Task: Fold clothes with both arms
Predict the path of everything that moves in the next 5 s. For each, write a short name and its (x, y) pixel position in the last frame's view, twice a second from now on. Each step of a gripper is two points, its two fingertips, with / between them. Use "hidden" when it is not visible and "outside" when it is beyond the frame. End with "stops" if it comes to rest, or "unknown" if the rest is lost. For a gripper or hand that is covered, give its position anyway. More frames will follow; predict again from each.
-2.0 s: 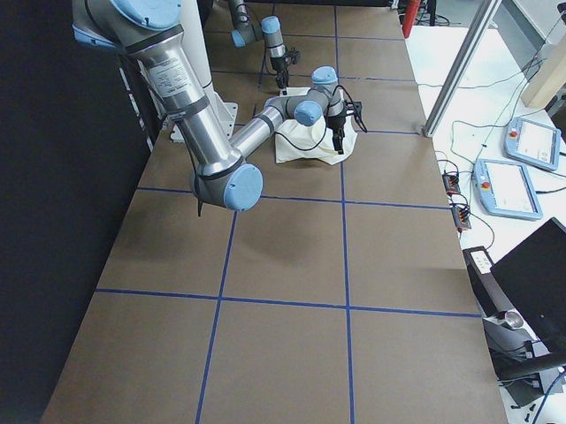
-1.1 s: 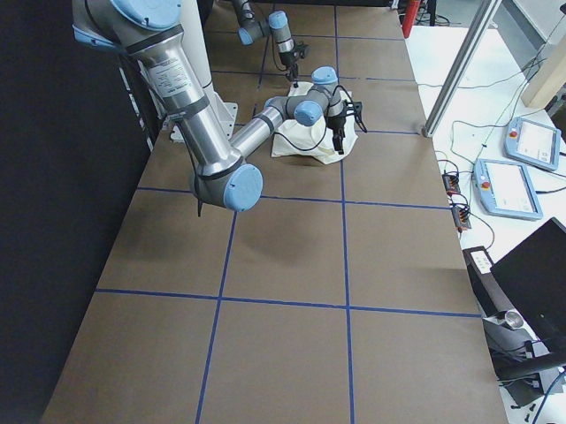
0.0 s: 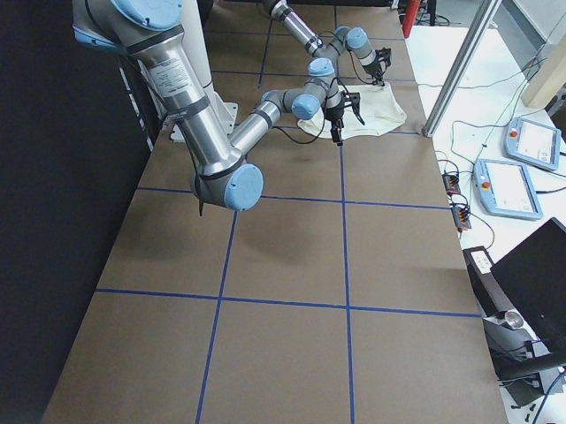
cream shirt: (356, 111) (356, 111) (356, 111) (356, 111) (356, 111) (354, 113) (350, 116) (332, 127) stops
robot's left gripper: (382, 87)/(382, 87) (389, 76)/(387, 84) (380, 63)/(377, 73) (379, 63)/(375, 72) (378, 63)/(375, 73) (377, 63)/(374, 73) (377, 64)/(374, 74) (376, 65)/(373, 75) (368, 64)/(364, 73) (355, 56)/(351, 64) (353, 55)/(348, 63)
robot's right gripper: (341, 129)/(340, 145) (334, 121)/(331, 137) (325, 119)/(320, 131) (323, 127)/(319, 135) (320, 131)/(317, 137) (318, 134)/(318, 134) (314, 137)/(314, 137) (290, 144)/(290, 145) (288, 139)/(287, 145) (292, 120)/(298, 133) (289, 126)/(297, 137)

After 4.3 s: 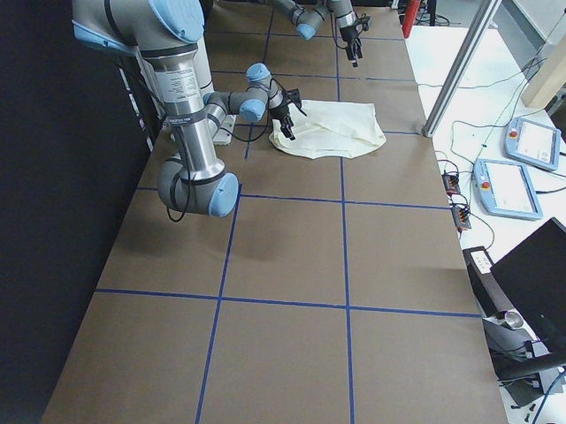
robot's right gripper: (292, 128)/(293, 139) (290, 121)/(299, 132) (288, 131)/(296, 139) (290, 131)/(294, 135) (291, 130)/(294, 134) (292, 134)/(292, 134) (292, 132)/(292, 132) (287, 147)/(287, 147) (287, 143)/(289, 145) (297, 119)/(303, 132) (312, 121)/(317, 135)

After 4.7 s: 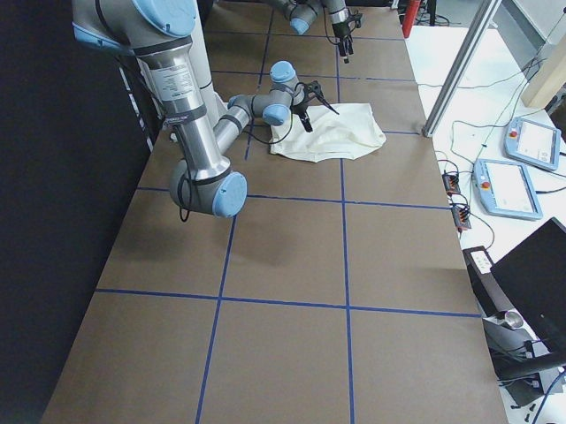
robot's right gripper: (304, 115)/(310, 131) (315, 128)/(318, 138) (316, 136)/(318, 143) (316, 140)/(319, 147) (317, 141)/(318, 146) (318, 142)/(318, 142) (322, 141)/(322, 141) (318, 144)/(318, 144) (316, 134)/(318, 145) (329, 120)/(331, 137) (330, 129)/(332, 145)

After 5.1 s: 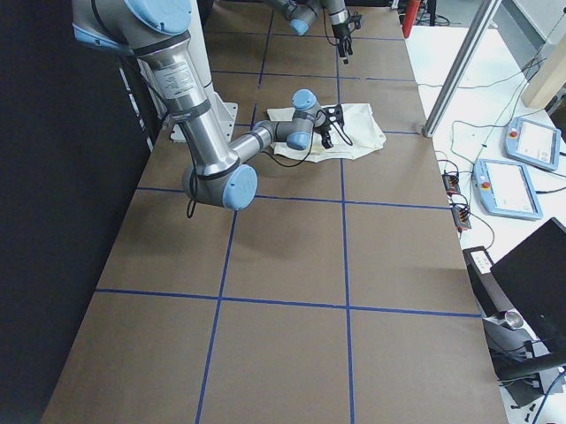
robot's left gripper: (351, 56)/(346, 65) (351, 56)/(346, 65) (351, 56)/(346, 65) (351, 56)/(346, 65) (351, 56)/(346, 65) (350, 56)/(346, 64) (327, 69)/(326, 74) (291, 95)/(293, 99) (276, 106)/(278, 110) (274, 109)/(275, 112) (273, 112)/(275, 116)
robot's right gripper: (330, 131)/(332, 146) (329, 135)/(330, 148) (330, 137)/(331, 142) (334, 141)/(334, 141) (338, 145)/(338, 146) (330, 124)/(330, 137) (319, 126)/(317, 147) (314, 132)/(310, 153) stops

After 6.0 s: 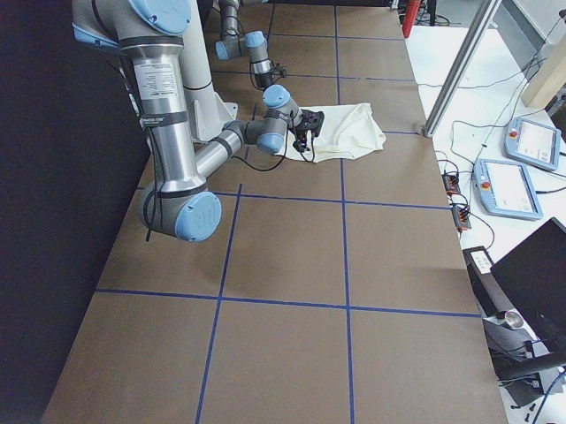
cream shirt: (329, 132) (329, 132) (329, 132) (329, 132) (329, 132) (329, 132) (325, 131) (312, 126) (299, 121) (288, 119) (285, 124)
robot's left gripper: (273, 115)/(273, 115) (273, 114)/(273, 115) (273, 114)/(273, 115) (273, 114)/(273, 115) (273, 114)/(273, 114) (273, 114)/(273, 114) (273, 114)/(273, 114) (273, 114)/(273, 114) (266, 93)/(266, 93) (256, 62)/(256, 62) (263, 73)/(263, 73)
robot's right gripper: (314, 130)/(308, 149) (305, 129)/(298, 145) (294, 140)/(287, 154) (291, 147)/(284, 160) (288, 148)/(282, 159) (286, 148)/(281, 160) (285, 151)/(282, 156) (284, 151)/(284, 151) (276, 129)/(275, 130) (250, 110)/(249, 110) (264, 112)/(263, 113)

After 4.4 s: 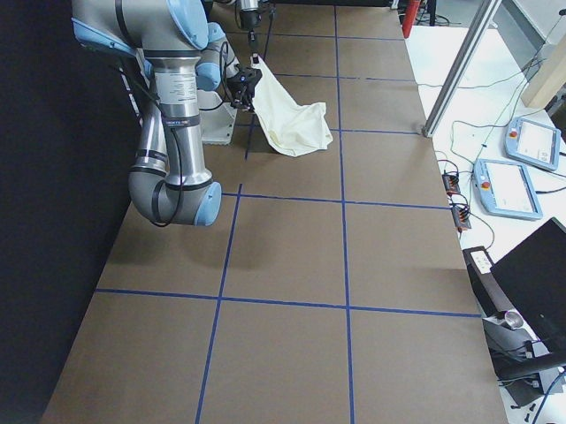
cream shirt: (288, 117) (285, 123) (288, 125) (293, 126) (296, 128) stops
robot's left gripper: (257, 64)/(257, 64) (260, 71)/(260, 71) (278, 78)/(278, 79) (297, 88)/(297, 88) (302, 95)/(302, 96) (303, 99)/(303, 99) (307, 94)/(306, 100) (311, 86)/(310, 93) stops
robot's right gripper: (252, 111)/(252, 111) (259, 112)/(258, 112) (286, 119)/(286, 119) (303, 129)/(303, 130) (311, 137)/(310, 137) (316, 142)/(315, 142) (321, 130)/(317, 138) (314, 115)/(310, 130) (304, 125)/(302, 138) (310, 133)/(310, 145) (334, 134)/(334, 145)

